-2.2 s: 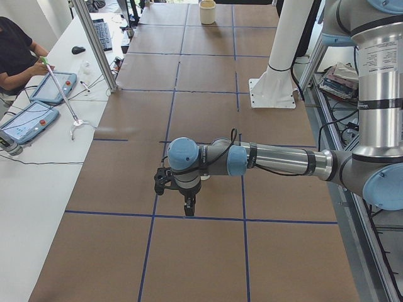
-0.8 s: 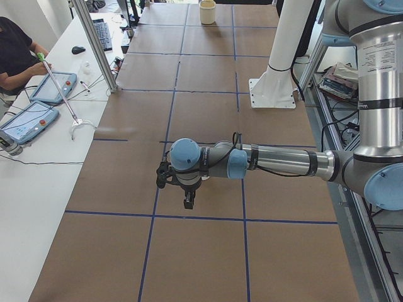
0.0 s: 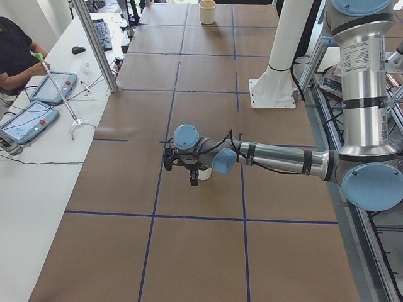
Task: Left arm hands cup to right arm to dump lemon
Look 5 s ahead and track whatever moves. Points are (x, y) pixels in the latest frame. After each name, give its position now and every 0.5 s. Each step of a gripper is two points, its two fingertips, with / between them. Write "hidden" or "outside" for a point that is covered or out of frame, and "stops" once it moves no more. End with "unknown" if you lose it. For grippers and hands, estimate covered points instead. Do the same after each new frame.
white mug: (203, 172) (203, 172) (203, 172) (201, 166) (196, 145) (186, 109) (181, 83) (179, 67) (181, 61) (186, 59) (191, 58)
robot's left gripper: (196, 182)/(196, 163) (201, 180)/(201, 162) (205, 182)/(205, 165) (207, 181)/(207, 170) (196, 150)/(196, 149) (186, 110)/(186, 109) (188, 81)/(188, 80) (183, 65)/(183, 65) (185, 60)/(185, 60) (189, 60)/(188, 59) (196, 59)/(195, 58)
robot's right gripper: (217, 5)/(215, 0) (218, 6)/(215, 2) (218, 6)/(216, 3) (217, 6)/(215, 3) (208, 4)/(204, 1) (197, 9)/(192, 5) (190, 16)/(184, 11) (189, 26)/(183, 20) (199, 44)/(193, 37) (212, 55)/(205, 47) (212, 57)/(205, 49)

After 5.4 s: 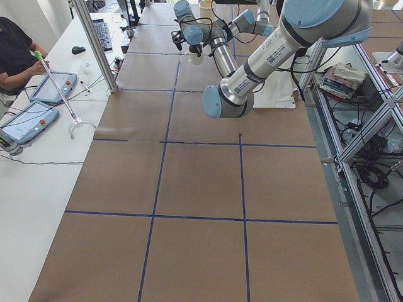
white mug: (195, 57) (198, 55) (201, 53) (202, 52) (203, 51) hidden hidden hidden hidden hidden hidden
robot's left gripper: (200, 57)/(199, 56) (203, 56)/(203, 55) (206, 53)/(206, 53) (208, 52)/(207, 51) (210, 50)/(209, 47) (210, 47)/(204, 37) (209, 51)/(203, 40) (208, 54)/(202, 42) (208, 56)/(202, 45) stops
robot's right gripper: (210, 58)/(204, 50) (210, 58)/(203, 49) (209, 58)/(203, 49) (209, 58)/(203, 49) (207, 59)/(202, 50) (206, 57)/(202, 48) (205, 43)/(202, 37) (205, 30)/(203, 27) (201, 25)/(199, 22) (195, 17)/(194, 15) (197, 6)/(198, 8)

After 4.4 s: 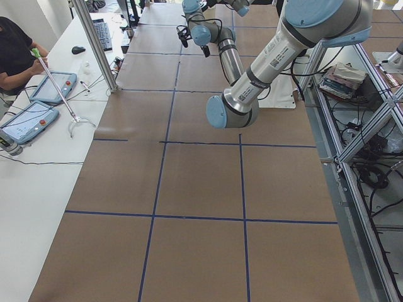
robot's right gripper: (196, 18)/(194, 16) (196, 7)/(197, 9) outside/(204, 4) outside/(207, 2) outside/(209, 1) outside outside outside outside outside/(183, 3) (169, 6)/(174, 17)

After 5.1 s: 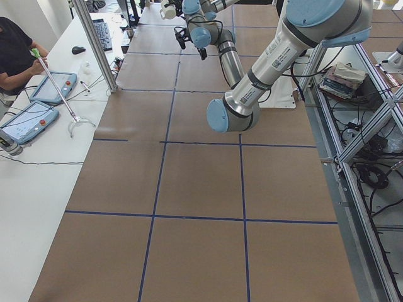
white mug: (168, 11) (171, 21) (177, 32) (190, 47) (196, 54) (198, 56) stops
robot's left gripper: (203, 60)/(197, 48) (203, 58)/(197, 46) (197, 57)/(191, 45) (193, 55)/(187, 42) (197, 56)/(192, 43) (202, 57)/(197, 44) (203, 59)/(199, 47) (204, 60)/(201, 50) (205, 60)/(202, 52) (204, 57)/(203, 56) (204, 56)/(204, 55)
robot's right gripper: (167, 11)/(172, 20) (167, 22)/(170, 26) (183, 42)/(183, 39) (196, 57)/(194, 51) (198, 63)/(197, 55) (201, 65)/(199, 56) (202, 65)/(200, 55) stops

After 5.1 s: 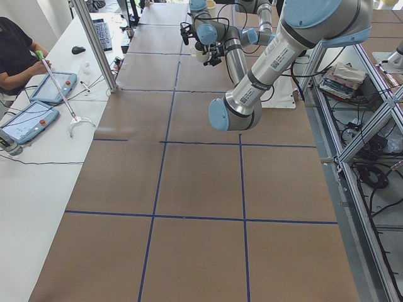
white mug: (201, 55) (197, 63) (194, 74) (193, 119) (187, 152) (189, 163) (193, 170) stops
robot's left gripper: (204, 54)/(204, 54) (198, 54)/(198, 54) (196, 82)/(196, 81) (194, 121)/(194, 120) (187, 156)/(187, 156) (194, 165)/(194, 164) (196, 172)/(196, 171) (193, 174)/(192, 167) (177, 177)/(179, 159) (169, 192)/(176, 172) (174, 201)/(181, 180)
robot's right gripper: (205, 67)/(203, 56) (207, 67)/(204, 57) (207, 62)/(204, 53) (196, 53)/(194, 46) (190, 41)/(187, 35) (192, 34)/(190, 28) (193, 28)/(191, 23) (193, 24)/(191, 20) (195, 16)/(193, 11) (203, 8)/(201, 2) (213, 8)/(212, 2)

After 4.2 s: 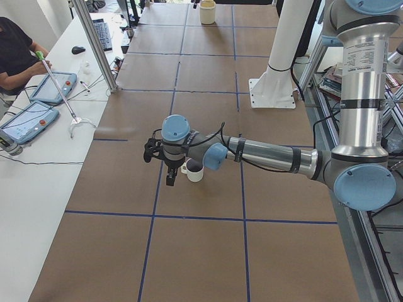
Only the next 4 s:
robot's left gripper: (172, 182)/(176, 163) (170, 195)/(177, 175) (177, 204)/(183, 182) (180, 206)/(183, 183) (183, 204)/(186, 181) (197, 212)/(199, 190) stops
robot's right gripper: (196, 12)/(194, 7) (207, 7)/(205, 2) (215, 8)/(215, 2) stops

